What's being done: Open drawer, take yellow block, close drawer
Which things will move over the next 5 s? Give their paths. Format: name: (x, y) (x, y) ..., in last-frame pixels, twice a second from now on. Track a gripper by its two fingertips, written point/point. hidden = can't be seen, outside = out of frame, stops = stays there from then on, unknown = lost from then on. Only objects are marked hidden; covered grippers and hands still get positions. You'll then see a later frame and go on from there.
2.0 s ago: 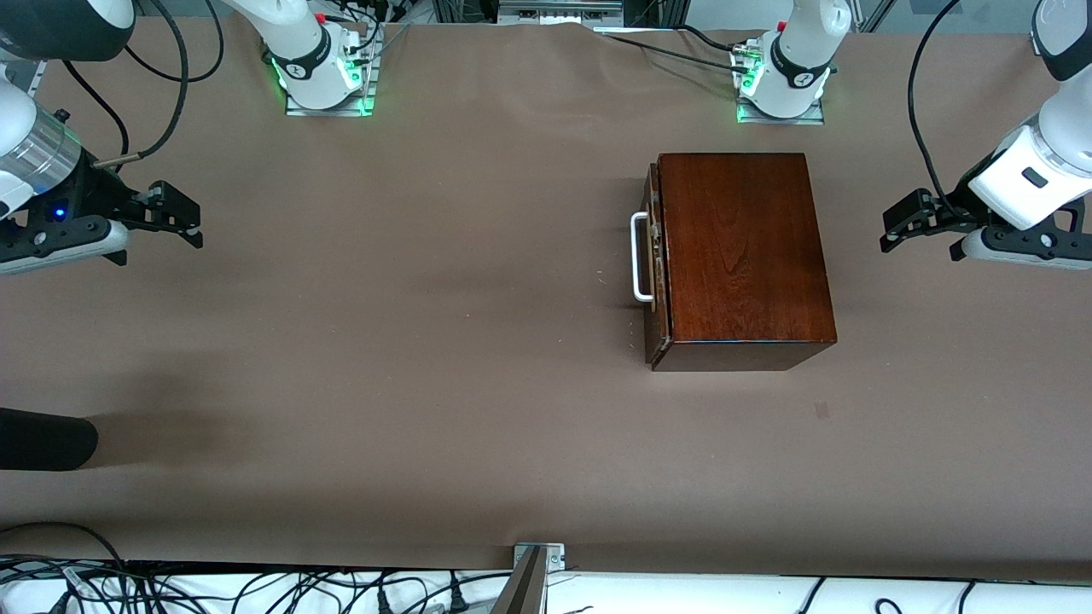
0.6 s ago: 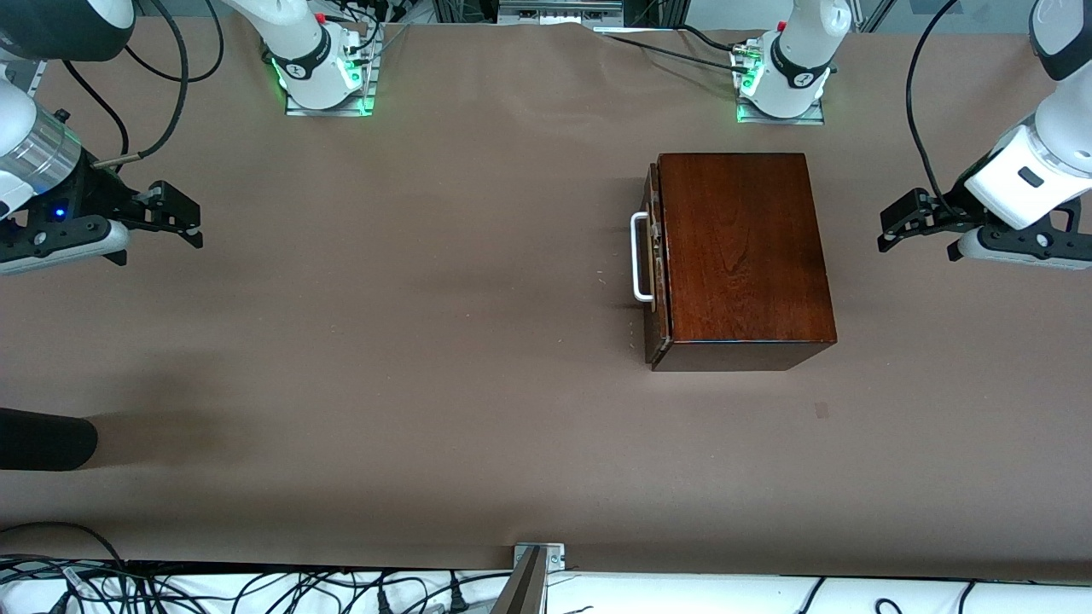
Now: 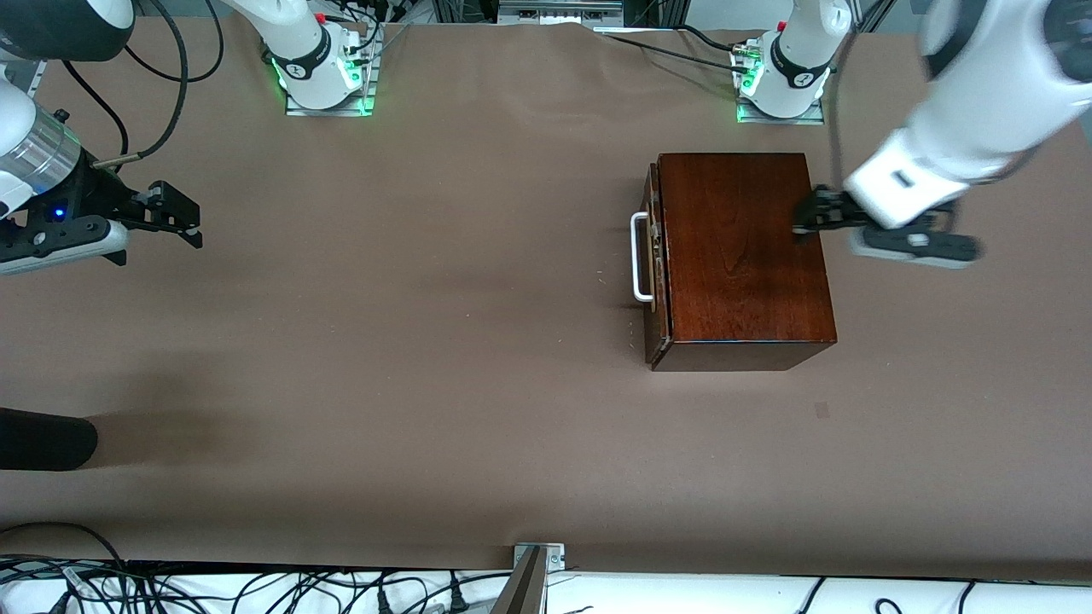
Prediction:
wooden drawer with white handle: (717, 261) (717, 261) (717, 261) (717, 261) (717, 261) (708, 261) (684, 261) (660, 261) (656, 261) stops
yellow block: hidden hidden hidden hidden hidden hidden (645, 232) (623, 232) hidden hidden hidden
robot's left gripper: (800, 235)/(865, 245) (660, 240)/(718, 246) (590, 220)/(640, 220) (601, 238)/(649, 235) (595, 246)/(641, 241) (583, 249)/(628, 243) (557, 251)/(602, 246) (532, 250)/(578, 245) (522, 247)/(569, 242) (550, 232)/(600, 231) (698, 268)/(766, 262)
robot's right gripper: (126, 259)/(197, 244) (125, 259)/(196, 244) (125, 259)/(195, 244) (125, 259)/(195, 244) (126, 261)/(195, 246) (126, 261)/(195, 246) (123, 262)/(193, 247) (121, 263)/(191, 249) (120, 264)/(190, 250) (131, 269)/(200, 254) (155, 271)/(222, 254)

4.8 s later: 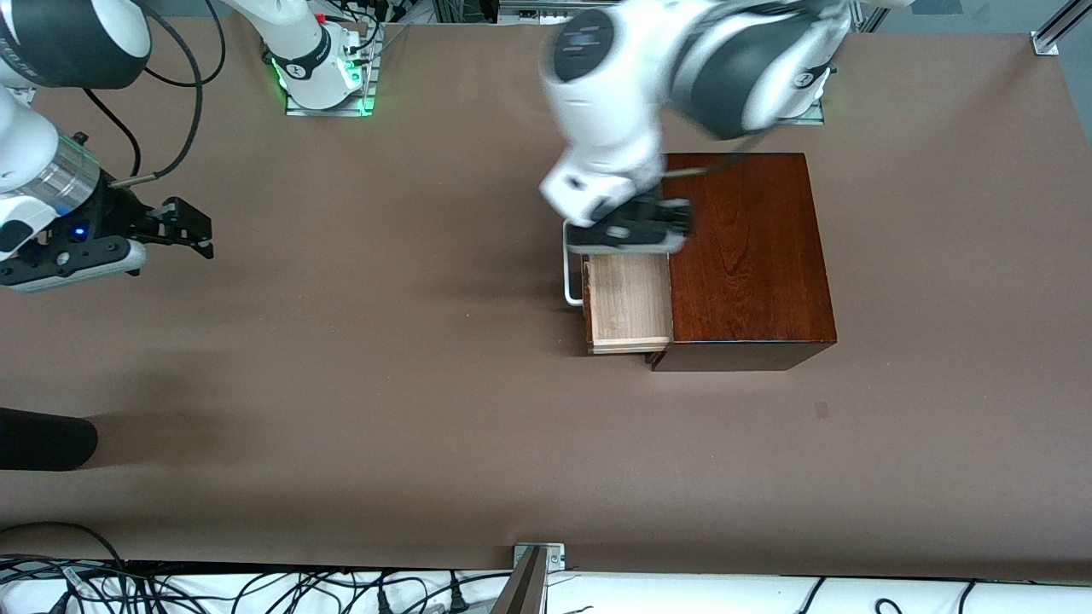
yellow block: hidden (607, 235) (607, 235) (607, 235) (607, 235) (607, 235) (607, 235) (607, 235) (607, 234) (607, 228) (482, 270)
robot's left gripper: (614, 243)/(675, 241) (778, 291)/(848, 279) (887, 278)/(955, 276) (908, 235)/(970, 239) (912, 229)/(975, 234) (918, 229)/(982, 234) stops
robot's right gripper: (140, 270)/(207, 255) (204, 274)/(268, 253) (339, 271)/(387, 235) (526, 230)/(549, 185) (609, 244)/(618, 200) (610, 251)/(611, 209) (607, 254)/(607, 211) (603, 258)/(604, 217) (606, 254)/(607, 230) (597, 243)/(603, 217) (483, 286)/(504, 258)

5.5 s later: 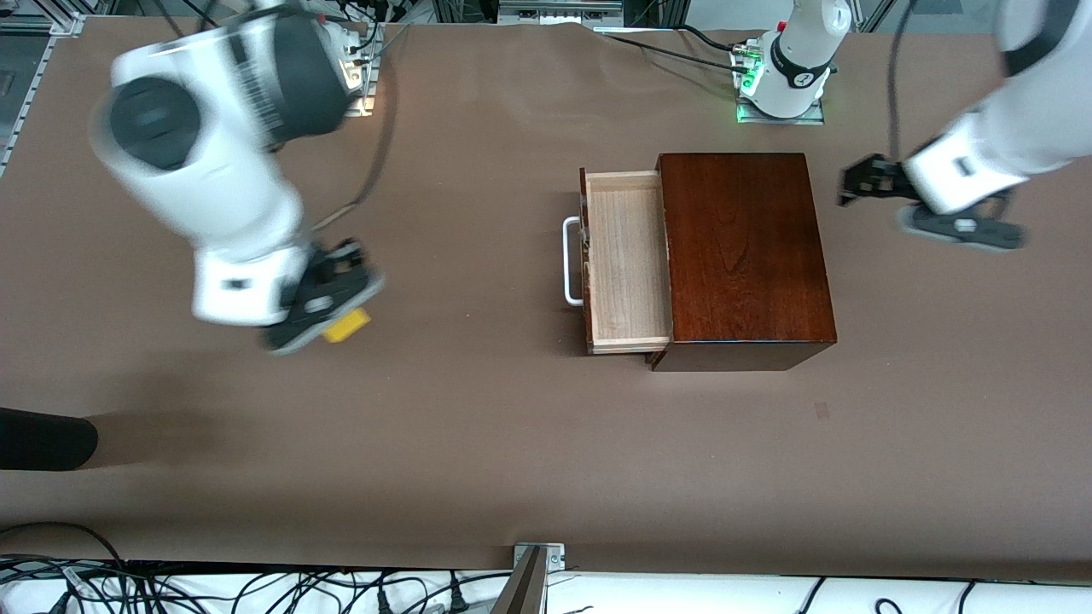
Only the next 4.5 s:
wooden drawer with white handle: (648, 261) (648, 261) (648, 261) (648, 261) (653, 261) (687, 261) (723, 261) stops
yellow block: (345, 321) (267, 317) (286, 314) (301, 312) stops
robot's left gripper: (844, 196)/(906, 210) (673, 163)/(720, 198) (529, 180)/(559, 224) (521, 208)/(528, 254) (564, 219)/(566, 265) (611, 216)/(614, 262) (636, 222)/(642, 268) (642, 218)/(653, 271) (761, 251)/(802, 308) (820, 230)/(886, 254)
robot's right gripper: (315, 326)/(349, 303) (244, 320)/(276, 307) (270, 314)/(299, 309) (289, 311)/(315, 309) (295, 310)/(323, 309) (253, 316)/(302, 313) (184, 289)/(245, 283) (149, 259)/(216, 252) (142, 257)/(209, 251) (124, 259)/(195, 252)

